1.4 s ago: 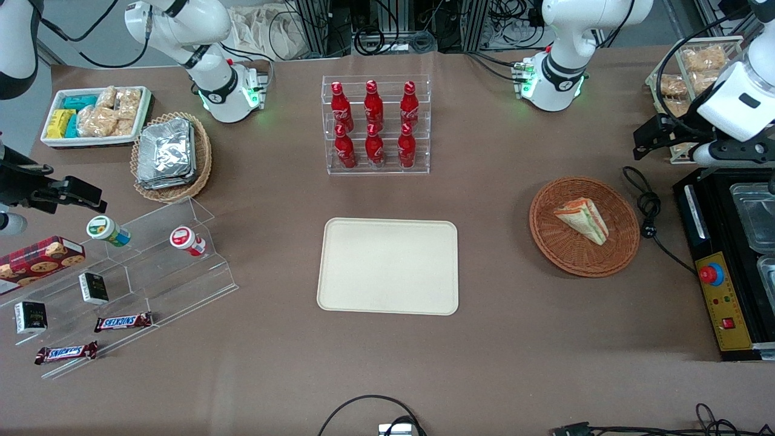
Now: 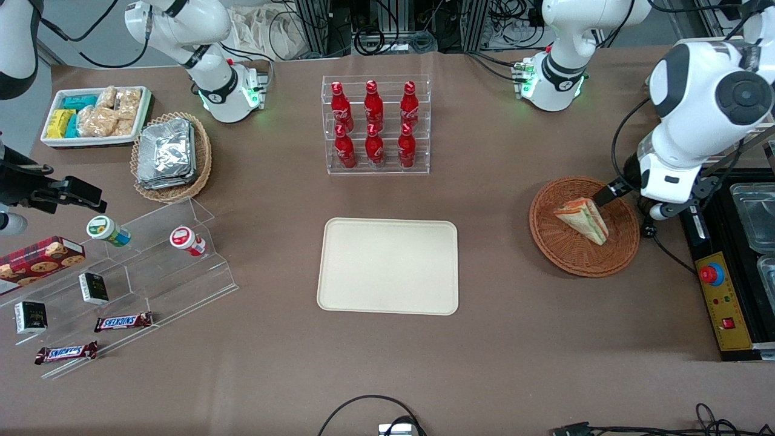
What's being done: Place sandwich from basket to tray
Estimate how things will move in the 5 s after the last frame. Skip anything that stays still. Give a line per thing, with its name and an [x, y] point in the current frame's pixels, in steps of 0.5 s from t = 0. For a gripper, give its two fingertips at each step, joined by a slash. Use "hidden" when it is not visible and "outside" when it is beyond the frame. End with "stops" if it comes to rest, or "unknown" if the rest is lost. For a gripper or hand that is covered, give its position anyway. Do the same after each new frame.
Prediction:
wrapped triangular sandwich: [584, 219] [584, 219] [584, 219] [584, 219] [584, 219] [584, 219] [576, 221] [564, 223] [552, 225] [509, 227] [473, 233]
gripper: [599, 202]/[631, 183] [590, 209]/[615, 186] [581, 213]/[603, 191] [577, 219]/[597, 197] [575, 222]/[593, 200] [573, 221]/[587, 205] [579, 214]/[585, 210] [586, 210]/[592, 207] [551, 212]/[557, 211] [502, 213]/[509, 213] [470, 216]/[476, 217]

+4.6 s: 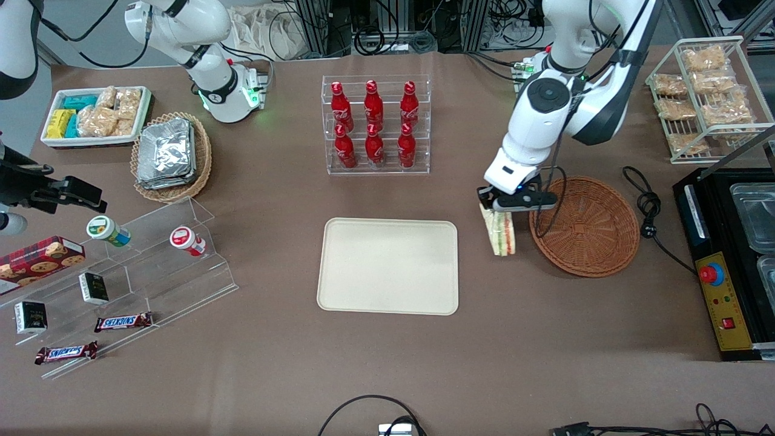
wrapped triangular sandwich: [499, 228] [466, 234] [444, 242] [430, 244] stops
gripper: [494, 215]/[500, 214] [463, 217]/[469, 218] [439, 228]/[445, 228] [425, 231]/[431, 231] [425, 232]/[431, 232] [425, 234]/[433, 234] [419, 240]/[445, 241] [442, 257]/[476, 253] [488, 283]/[525, 271] [548, 291]/[586, 271] [611, 273]/[654, 256]

